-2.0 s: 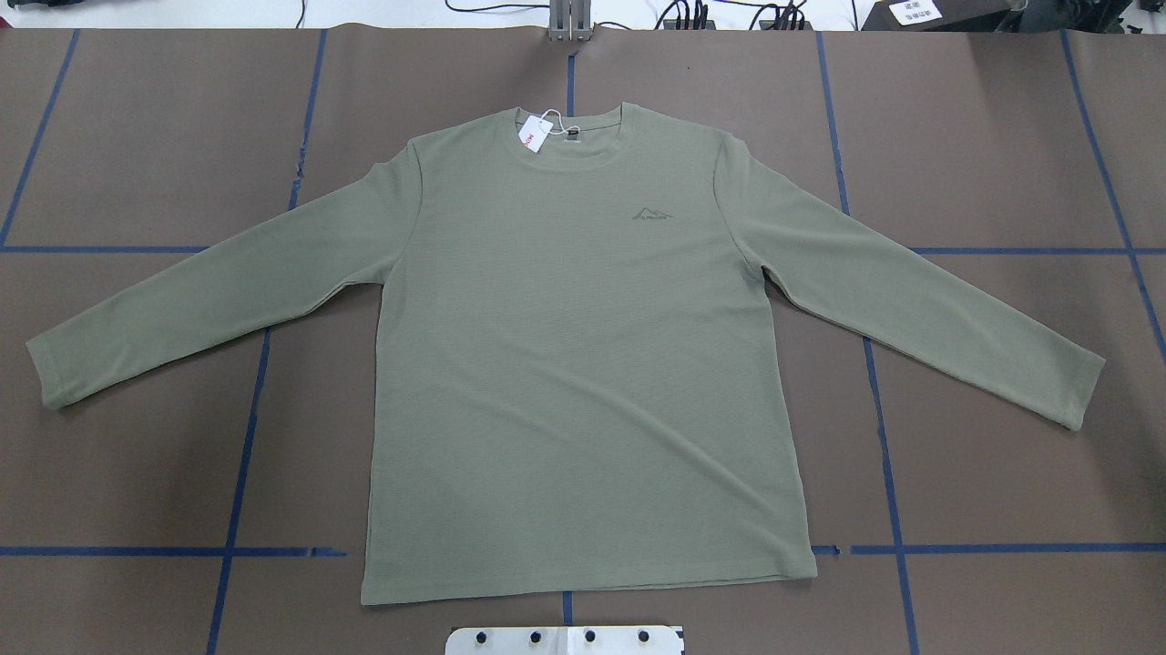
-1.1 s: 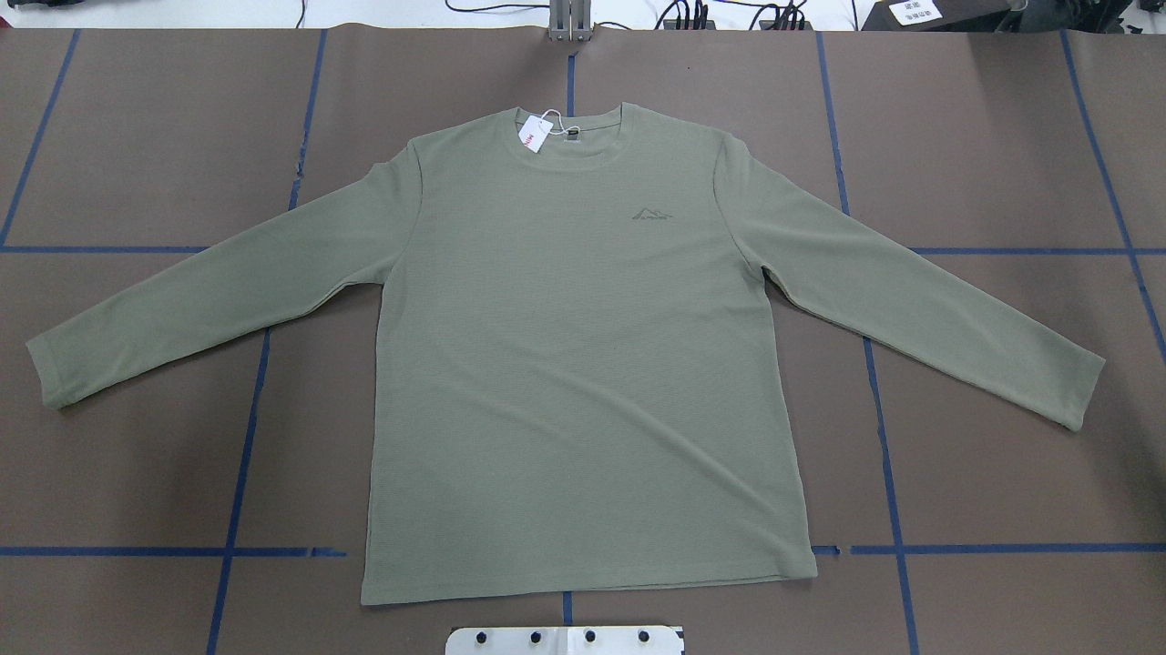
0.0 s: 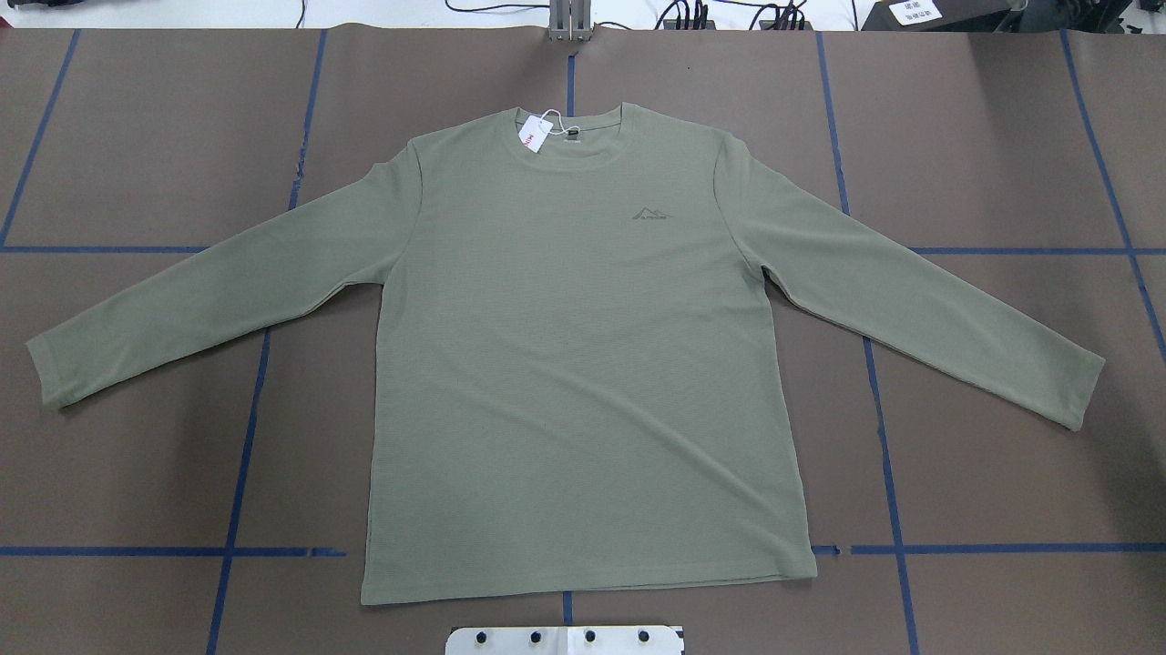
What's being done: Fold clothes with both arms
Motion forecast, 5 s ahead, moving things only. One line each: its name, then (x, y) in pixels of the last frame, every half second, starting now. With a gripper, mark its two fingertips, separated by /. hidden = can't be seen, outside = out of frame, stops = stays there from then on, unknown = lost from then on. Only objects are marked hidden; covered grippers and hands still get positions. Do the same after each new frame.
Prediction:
green long-sleeved shirt: (576, 353) (576, 353) (576, 353) (576, 353) (576, 353) (576, 353) (576, 353) (576, 353) (574, 351) (566, 351) (551, 353)
robot's right gripper: (1131, 224)/outside (1066, 297)/(1119, 300) (1078, 327)/(1124, 330) (1065, 336)/(1108, 338) (1066, 345)/(1106, 347) (1067, 351)/(1106, 352) (1073, 351)/(1094, 351) (1069, 338)/(1071, 338) (1043, 294)/(1045, 295) (920, 210)/(922, 210) (719, 146)/(721, 147)

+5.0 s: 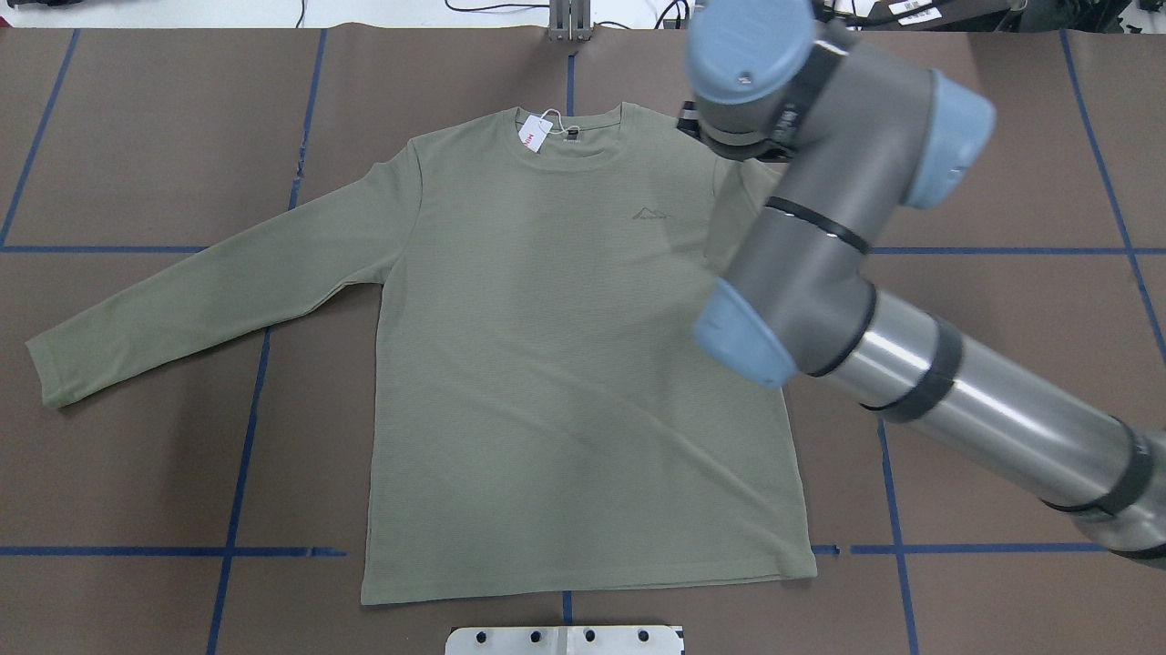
robot's left gripper: outside outside outside outside outside outside outside outside outside/(40, 370) (21, 361)/(69, 403) (41, 374)/(71, 402)
robot's right gripper: (705, 144)/(707, 144) (529, 135)/(530, 135) (436, 163)/(437, 163) (408, 180)/(411, 180) (355, 174)/(404, 175) (381, 129)/(458, 137) (587, 89)/(662, 92) (834, 124)/(907, 116) (963, 195)/(1041, 189) (972, 200)/(1050, 195) (972, 200)/(1050, 195)

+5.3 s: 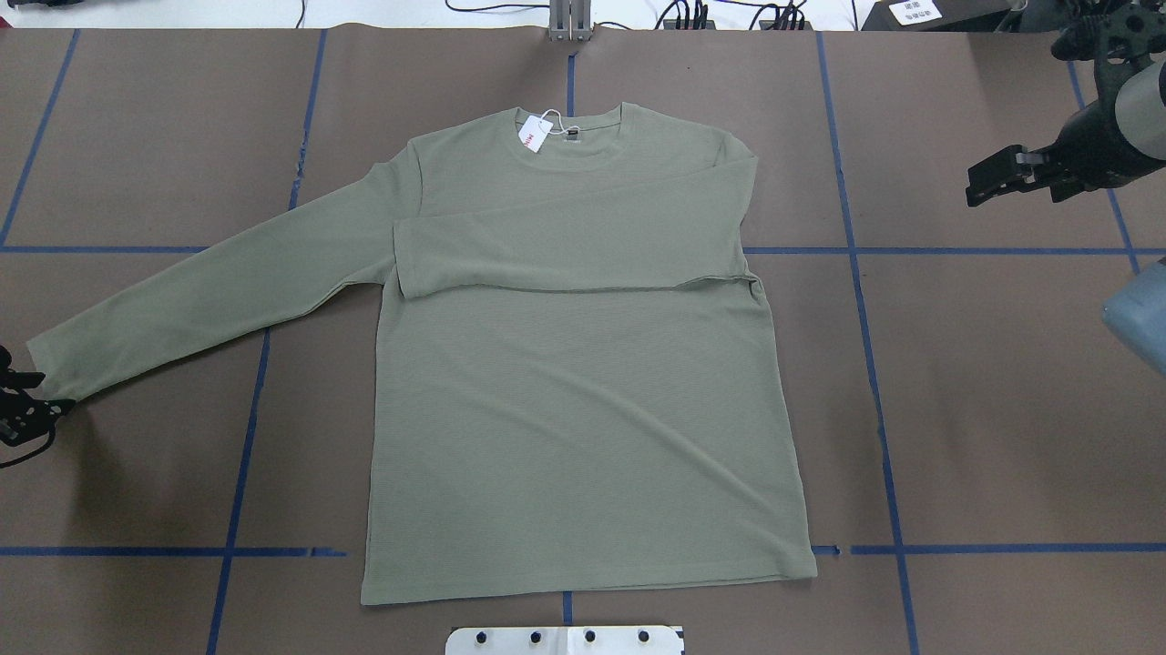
green long-sleeved shirt: (536, 355) (537, 355) (539, 355) (549, 353) (564, 353) (573, 355) (577, 358) stops
robot's left gripper: (44, 380)/(71, 405) (56, 392)/(59, 395) (73, 360)/(74, 361) (159, 224)/(160, 225) (308, 109)/(310, 110) (480, 99)/(482, 99) (638, 151)/(640, 151) (701, 228)/(703, 228) (691, 239)/(730, 248) (579, 204)/(646, 222) (374, 134)/(438, 159)
robot's right gripper: (971, 200)/(1050, 195) (970, 199)/(1049, 194) (973, 198)/(1052, 194) (982, 202)/(1061, 197) (987, 208)/(1066, 204) (986, 207)/(1065, 203) (984, 205)/(1063, 200) (984, 205)/(1063, 200) (978, 205)/(1056, 199) (879, 177)/(951, 167) (744, 169)/(814, 157)

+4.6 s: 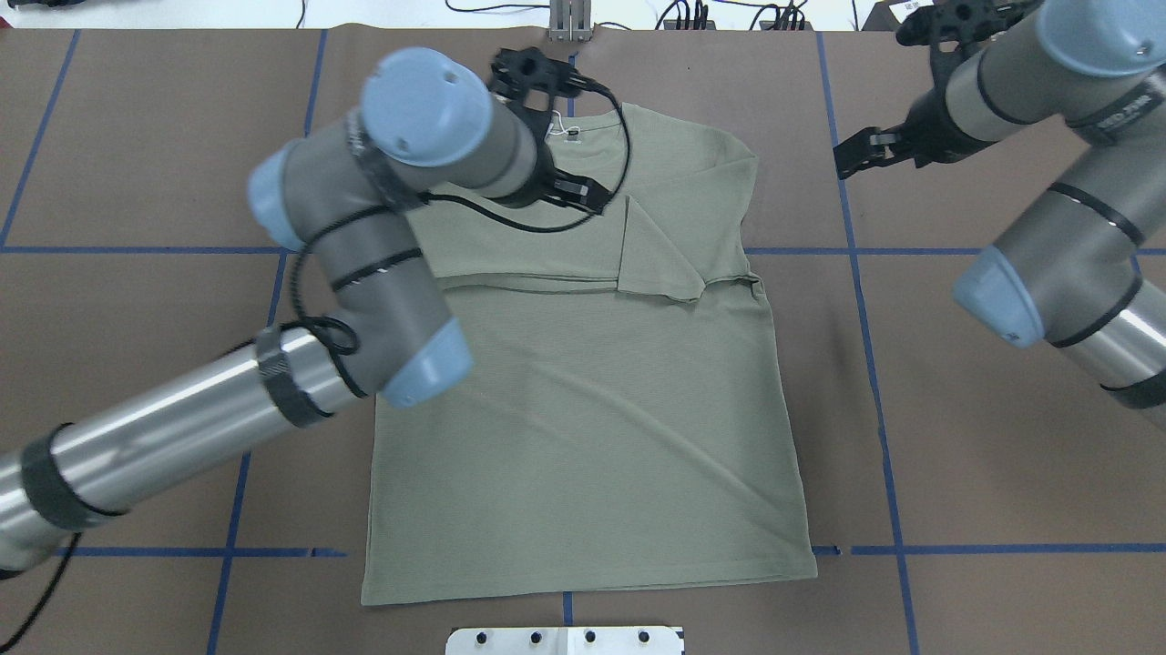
robot's left gripper: (530, 186)/(596, 205) (346, 125)/(409, 151) (285, 135)/(341, 162) (276, 140)/(332, 166) stops
robot's right gripper: (846, 172)/(917, 161) (714, 173)/(782, 160) (634, 230)/(693, 210) (614, 271)/(656, 254) (598, 277)/(635, 262) (610, 280)/(639, 268) (613, 282)/(639, 271) (628, 278)/(629, 277) (660, 241)/(661, 241) (740, 202)/(740, 201) (732, 205)/(757, 192)

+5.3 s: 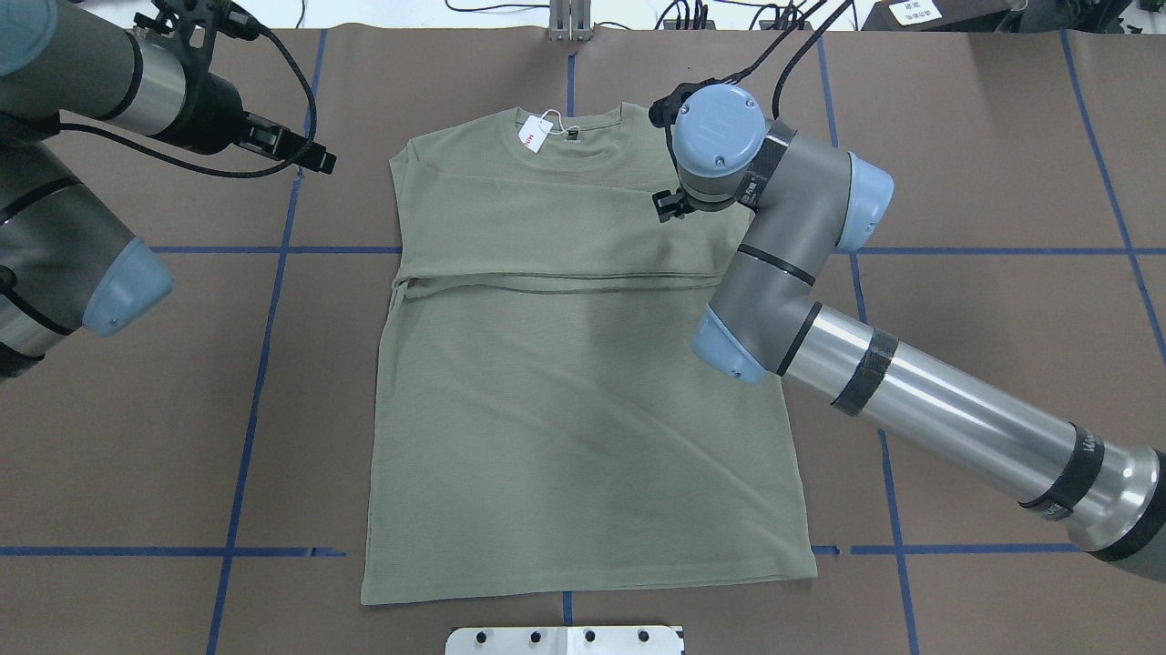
robot's left gripper: (274, 142)/(331, 164) (278, 155)/(340, 157) (296, 187)/(358, 186) (313, 290)/(376, 292) (317, 402)/(376, 398) (324, 512)/(384, 500) (338, 573)/(394, 563) (348, 589)/(401, 581) (367, 584)/(405, 578) stops
robot's right gripper: (676, 210)/(729, 191) (634, 210)/(701, 199) (694, 241)/(764, 242) (735, 317)/(805, 326) (724, 414)/(795, 424) (752, 456)/(820, 465) (761, 461)/(829, 470) stops

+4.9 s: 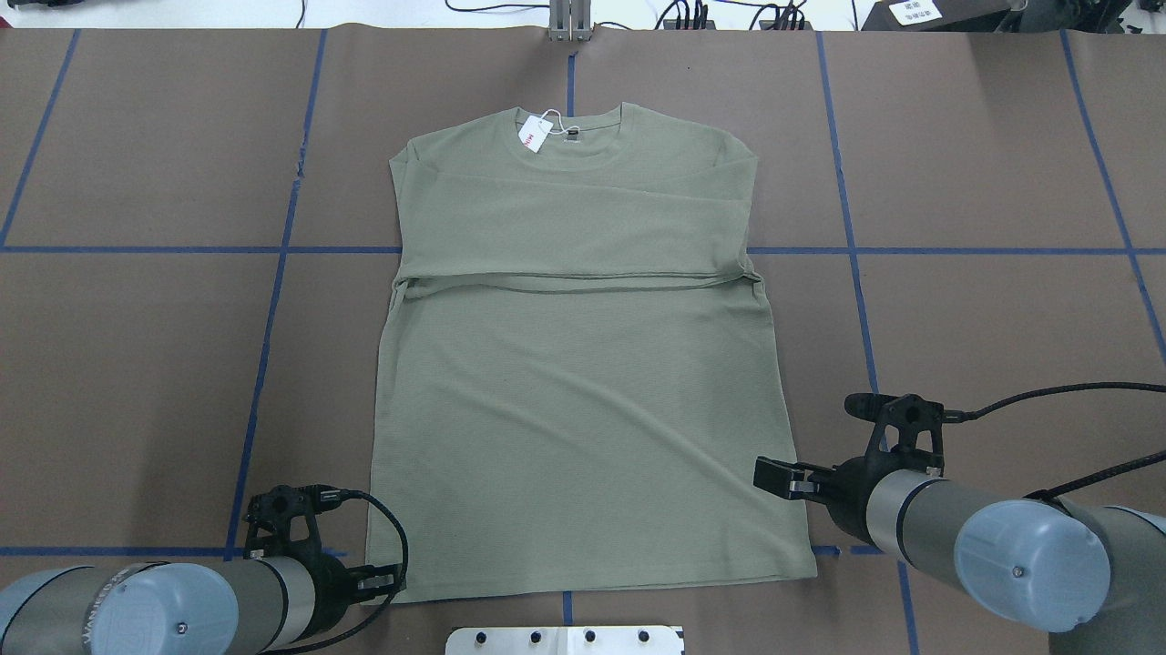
green long-sleeved shirt: (581, 360) (582, 360) (582, 360) (583, 360) (583, 360) (583, 360) (584, 366) (588, 413) (585, 397) (577, 330) (576, 302)
robot's left gripper: (364, 579)/(401, 574) (383, 578)/(386, 577) (396, 564)/(399, 563) (415, 556)/(418, 556) (418, 555)/(420, 555) (418, 556)/(421, 555) (419, 556)/(422, 555) (383, 601)/(386, 600) (407, 529)/(411, 529) (406, 344)/(409, 344) (378, 202)/(381, 202)
robot's right gripper: (760, 464)/(828, 472) (758, 465)/(826, 473) (750, 497)/(807, 514) (763, 531)/(814, 548) (766, 539)/(819, 556) (775, 541)/(802, 549) (791, 542)/(793, 543) (832, 577)/(834, 578) (801, 524)/(804, 525) (746, 361)/(748, 362) (746, 225)/(748, 225)

